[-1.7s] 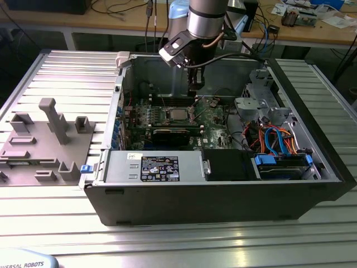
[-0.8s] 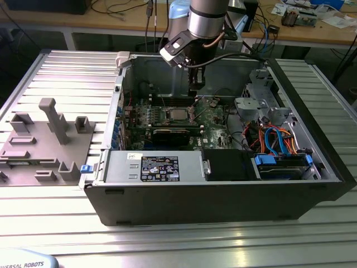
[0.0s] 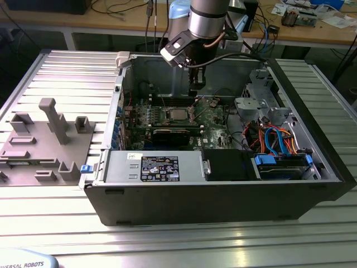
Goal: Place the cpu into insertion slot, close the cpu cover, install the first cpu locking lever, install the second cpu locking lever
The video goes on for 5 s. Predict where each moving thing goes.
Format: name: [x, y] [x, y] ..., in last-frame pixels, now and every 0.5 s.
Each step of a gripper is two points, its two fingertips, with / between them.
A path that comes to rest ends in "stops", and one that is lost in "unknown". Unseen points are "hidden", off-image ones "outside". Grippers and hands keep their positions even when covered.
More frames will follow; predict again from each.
gripper: [192, 96]/[192, 95] [192, 96]/[192, 95] [192, 96]/[192, 95] [193, 96]/[193, 95] [195, 95]/[195, 95] [197, 95]/[197, 95] stops

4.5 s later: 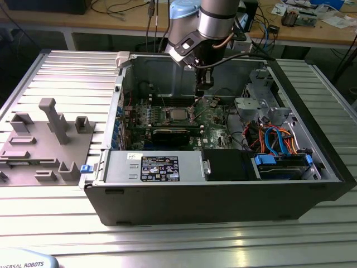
gripper: [198, 95]/[198, 95] [199, 95]/[199, 95] [199, 95]/[199, 95] [200, 95]/[200, 95] [200, 95]/[200, 95] [201, 95]/[201, 95] [202, 96]/[202, 95] [203, 95]/[203, 95] stops

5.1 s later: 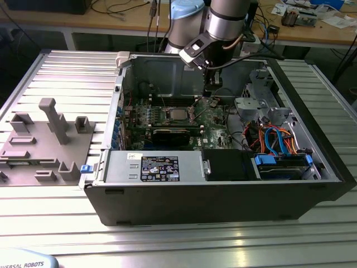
gripper: [206, 96]/[206, 96] [206, 96]/[206, 96] [207, 96]/[207, 96] [207, 96]/[207, 96] [208, 96]/[208, 96] [209, 96]/[209, 96] [210, 96]/[210, 96] [211, 97]/[211, 97] [212, 98]/[212, 98] [213, 100]/[213, 100] [213, 101]/[213, 101]

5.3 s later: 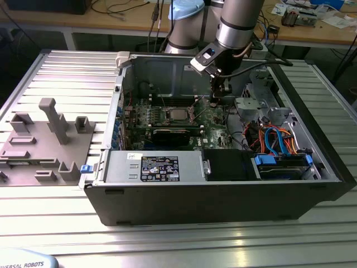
gripper: [213, 101]/[213, 101] [213, 102]/[213, 102] [212, 102]/[212, 102] [212, 103]/[212, 103] [212, 104]/[212, 104] [210, 104]/[210, 104] [207, 104]/[207, 104] [205, 104]/[205, 104] [202, 104]/[202, 104] [200, 104]/[200, 104] [199, 104]/[199, 104]

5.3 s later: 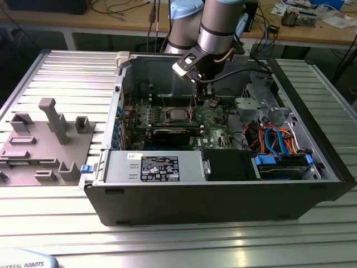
metal CPU socket cover: [192, 107] [189, 109] [185, 111] [182, 113] [179, 114] stops
gripper: [199, 104]/[199, 104] [198, 104]/[198, 104] [197, 104]/[197, 104] [196, 104]/[196, 104] [195, 105]/[194, 105] [194, 105]/[194, 105] [193, 105]/[193, 105] stops

